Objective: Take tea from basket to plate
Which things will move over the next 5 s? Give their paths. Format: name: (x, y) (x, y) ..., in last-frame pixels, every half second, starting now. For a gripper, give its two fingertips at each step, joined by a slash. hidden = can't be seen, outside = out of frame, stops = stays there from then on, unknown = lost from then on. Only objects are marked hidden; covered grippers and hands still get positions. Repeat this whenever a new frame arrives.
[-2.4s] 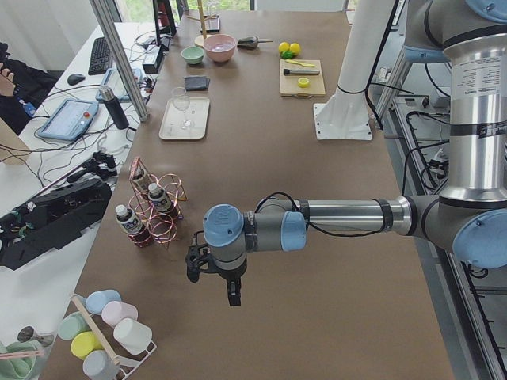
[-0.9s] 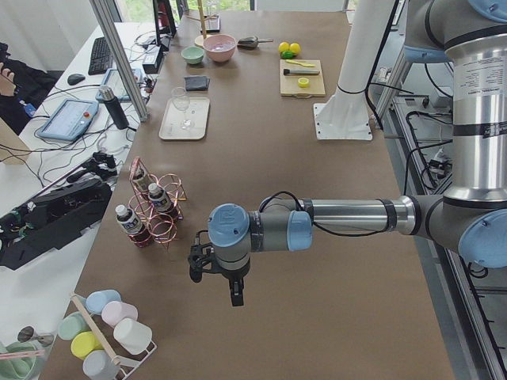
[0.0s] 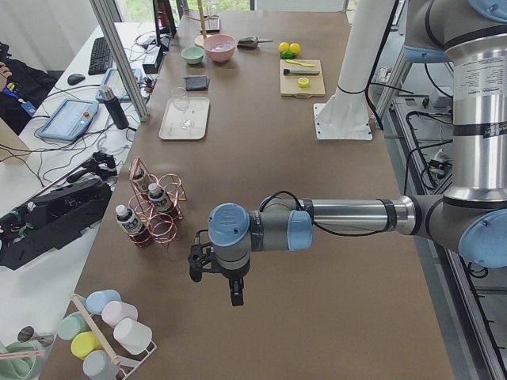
robot's left gripper: (238, 299)/(237, 268) (238, 299)/(237, 268) (238, 299)/(237, 268) (238, 298)/(236, 268) (238, 298)/(237, 268) (238, 298)/(236, 268) (237, 298)/(236, 267) (237, 297)/(236, 266) (222, 295)/(231, 266) (190, 262)/(207, 238) (171, 231)/(195, 213)

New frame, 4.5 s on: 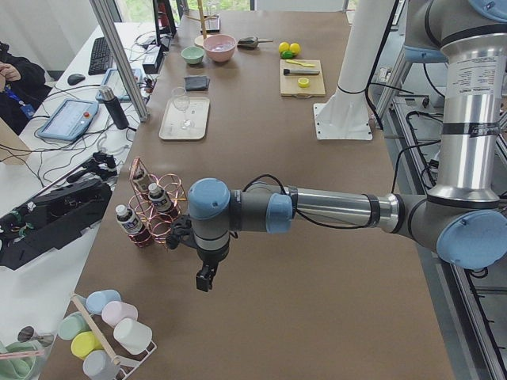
copper wire basket: (157, 207) (157, 207) (157, 207) (157, 207) (157, 207) (157, 207) (156, 207) (163, 196) (178, 178) (203, 158) (227, 138)
tea bottle: (143, 184) (143, 184) (143, 184) (143, 184) (143, 184) (143, 184) (143, 184) (148, 174) (162, 159) (186, 141) (210, 123)
tea bottle: (134, 226) (134, 226) (134, 226) (134, 226) (134, 226) (134, 226) (134, 227) (143, 218) (160, 200) (188, 178) (215, 156)
tea bottle: (163, 203) (163, 203) (163, 203) (163, 203) (163, 203) (163, 203) (163, 203) (171, 192) (186, 174) (211, 153) (235, 133)
robot's left gripper: (190, 262)/(207, 238) (171, 230)/(195, 213) (140, 211)/(170, 201) (115, 189)/(146, 184) (110, 176)/(140, 172) (120, 176)/(146, 171) (128, 175)/(139, 173) (136, 167)/(142, 166) (154, 122)/(162, 121) (180, 100)/(187, 100) (212, 91)/(218, 91)

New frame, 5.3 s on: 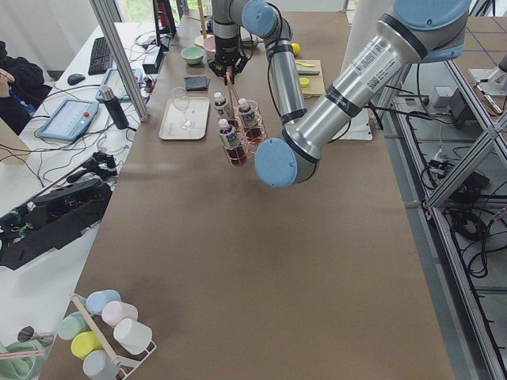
copper wire basket: (242, 127) (246, 119) (250, 114) (254, 108) (256, 105) stops
tea bottle: (224, 112) (230, 103) (235, 99) (240, 96) (243, 94) (243, 92) stops
tea bottle: (231, 143) (238, 134) (243, 128) (246, 123) (248, 120) stops
tea bottle: (250, 120) (255, 113) (259, 108) (263, 103) (265, 101) stops
robot's left gripper: (225, 86)/(231, 85) (241, 79)/(247, 78) (246, 76)/(251, 75) (247, 74)/(252, 73) (248, 70)/(253, 68) (249, 69)/(254, 68) (249, 71)/(253, 70) stops
robot's right gripper: (263, 0)/outside (262, 3)/outside (261, 5)/outside (259, 7)/(265, 1) (255, 10)/(262, 5) (239, 30)/(250, 24) (244, 52)/(254, 45) (245, 64)/(256, 57) (239, 71)/(251, 65) (234, 77)/(246, 72) (239, 83)/(249, 78)

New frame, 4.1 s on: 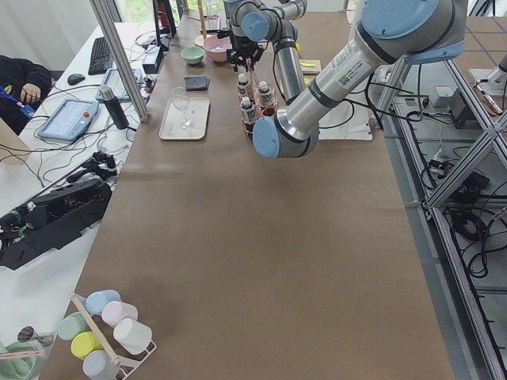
copper wire basket: (258, 104) (259, 105) (259, 106) (259, 106) (259, 106) (259, 106) (259, 107) (247, 112) (218, 125) (214, 132) (214, 144)
tea bottle: (246, 90) (246, 91) (247, 91) (247, 91) (236, 78) (219, 60) (207, 63) (198, 75) (191, 83) (192, 87) (193, 90)
tea bottle: (250, 118) (250, 118) (250, 118) (250, 119) (250, 119) (250, 119) (250, 120) (239, 126) (210, 140) (206, 149) (204, 164)
tea bottle: (266, 101) (267, 101) (267, 101) (268, 101) (268, 101) (268, 101) (267, 102) (255, 107) (226, 119) (223, 127) (222, 139)
robot's left gripper: (247, 72)/(252, 71) (248, 73)/(253, 72) (249, 74)/(253, 73) (249, 75)/(254, 74) (249, 75)/(254, 74) (249, 75)/(254, 74) (248, 77)/(253, 76) (236, 80)/(241, 79) (223, 84)/(228, 82) (215, 91)/(221, 89) (206, 110)/(212, 108)
robot's right gripper: (237, 72)/(250, 67) (234, 79)/(246, 73) (241, 84)/(250, 79) (244, 81)/(249, 79) (237, 67)/(243, 65) (222, 34)/(228, 34) (202, 49)/(207, 48) (196, 62)/(200, 60) (191, 68)/(193, 65) (192, 74)/(193, 71) (192, 77)/(193, 71)

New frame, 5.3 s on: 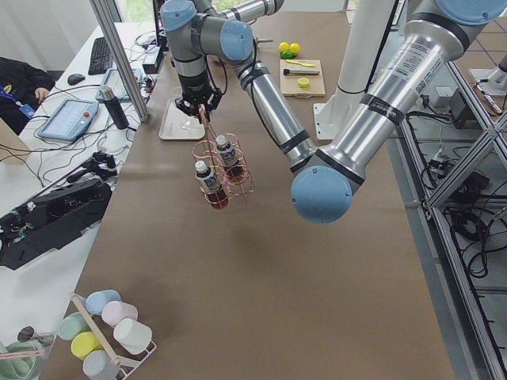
copper wire basket: (223, 163) (204, 175) (186, 187) (170, 199) (167, 204) (163, 203) stops
tea bottle: (212, 186) (190, 196) (168, 207) (148, 217) (146, 223) stops
tea bottle: (230, 158) (212, 171) (194, 183) (178, 196) (176, 201) (172, 200) (174, 199) stops
robot's left gripper: (201, 123)/(207, 122) (186, 135)/(193, 134) (163, 151)/(170, 151) (148, 166)/(155, 167) (143, 171)/(150, 171) (141, 170)/(149, 170) (132, 169)/(159, 170) (129, 168)/(158, 167) (134, 184)/(162, 177) (163, 211)/(180, 188) (182, 252)/(186, 224)
robot's right gripper: (192, 74)/(193, 67) (207, 46)/(206, 38) (241, 16)/(239, 9) (263, 3)/outside stops

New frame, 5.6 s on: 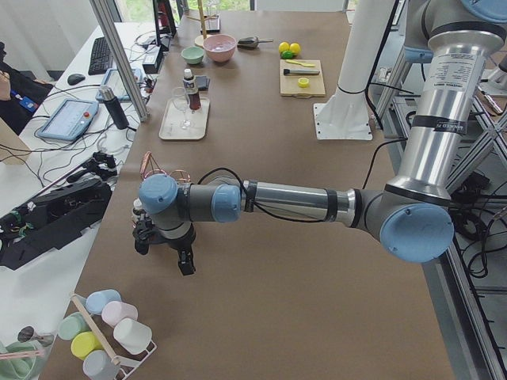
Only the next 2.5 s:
robot's left gripper: (192, 270)/(191, 242) (205, 282)/(202, 253) (220, 284)/(216, 255) (226, 287)/(221, 258) (226, 288)/(222, 258) (226, 291)/(222, 262)

